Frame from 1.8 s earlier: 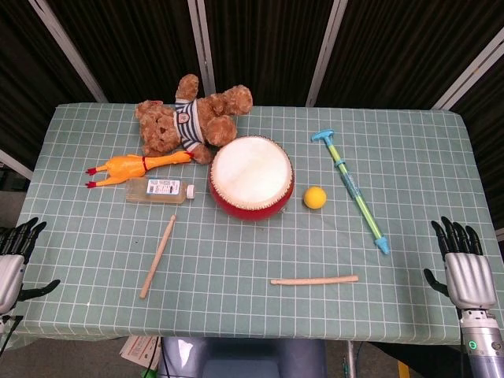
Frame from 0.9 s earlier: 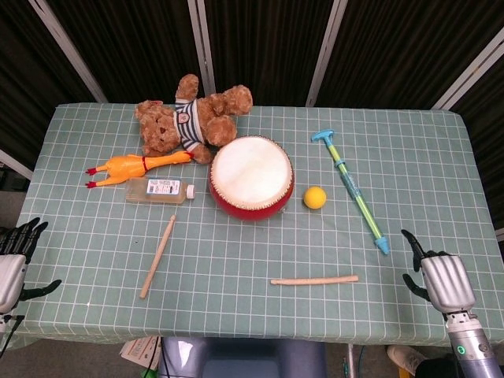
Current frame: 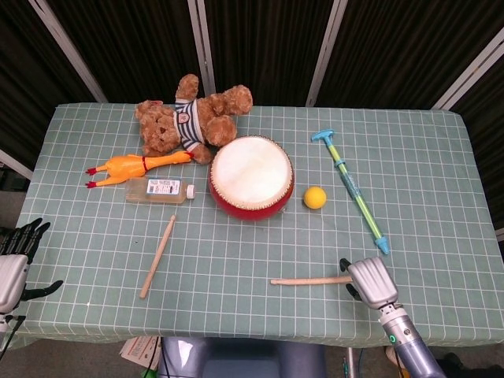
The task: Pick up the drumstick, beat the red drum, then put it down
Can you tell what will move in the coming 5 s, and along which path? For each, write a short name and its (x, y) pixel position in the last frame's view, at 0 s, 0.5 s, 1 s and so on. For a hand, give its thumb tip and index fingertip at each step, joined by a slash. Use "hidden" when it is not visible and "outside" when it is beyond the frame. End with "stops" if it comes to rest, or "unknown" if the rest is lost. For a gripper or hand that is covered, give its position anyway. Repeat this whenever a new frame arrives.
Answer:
wooden drumstick: (315, 280) (315, 280) (315, 282) (316, 283) (316, 282) (327, 259) (346, 218) (344, 190) (322, 178) (310, 172) (309, 164)
right robot hand: (347, 285)/(343, 270) (336, 283)/(333, 271) (340, 282)/(338, 272) (340, 284)/(337, 274) (341, 283)/(338, 274) (353, 265)/(352, 255) (369, 233)/(372, 223) (366, 208)/(370, 198) (343, 193)/(346, 184) (331, 185)/(334, 176) (331, 174)/(333, 164)

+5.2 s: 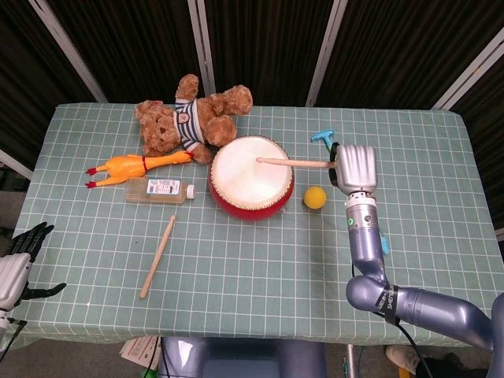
wooden drumstick: (306, 164) (301, 156) (299, 155) (294, 169) (290, 165) (303, 142) (299, 158) (298, 160) (292, 160) (302, 180) (304, 180)
right robot hand: (331, 169)/(332, 160) (324, 168)/(327, 159) (324, 166)/(327, 158) (316, 178)/(317, 169) (313, 168)/(313, 157) (324, 158)/(328, 148) (324, 169)/(327, 161) (318, 176)/(322, 167) (317, 174)/(320, 165) (324, 188)/(325, 178) (328, 184)/(328, 173)

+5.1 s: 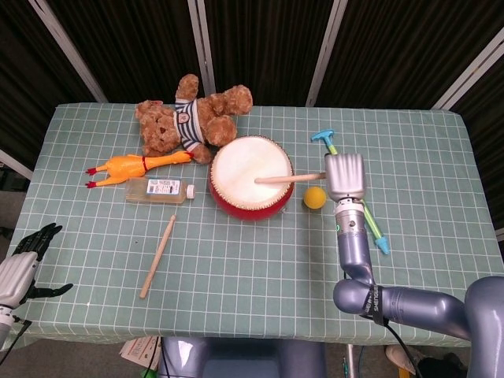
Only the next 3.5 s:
wooden drumstick: (303, 177) (325, 186) (349, 238) (336, 258) (329, 260) (325, 247) stops
right robot hand: (328, 180)/(328, 170) (352, 197)/(354, 188) (376, 248)/(378, 239) (362, 267)/(363, 257) (355, 272)/(355, 256) (364, 269)/(361, 236) (398, 268)/(400, 223) (424, 274)/(433, 224)

